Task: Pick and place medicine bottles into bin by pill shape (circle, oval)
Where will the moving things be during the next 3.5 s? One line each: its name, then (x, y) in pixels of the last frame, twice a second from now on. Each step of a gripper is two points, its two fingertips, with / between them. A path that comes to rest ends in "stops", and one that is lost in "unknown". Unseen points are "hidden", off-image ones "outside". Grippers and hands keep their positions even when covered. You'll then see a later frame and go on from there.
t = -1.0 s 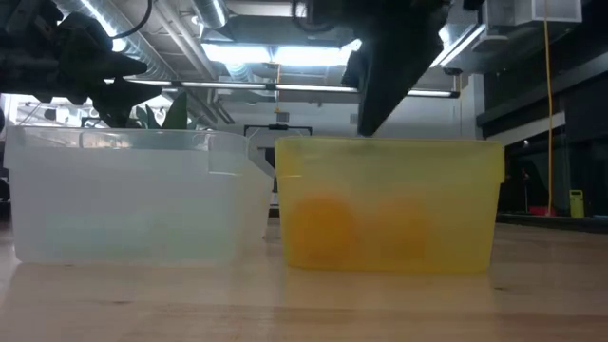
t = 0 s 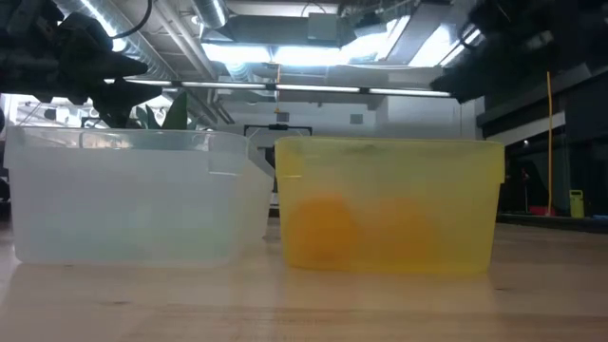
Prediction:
robot's right gripper: (423, 68)/(421, 69) (461, 79)/(460, 79) (468, 72)/(467, 72) stops

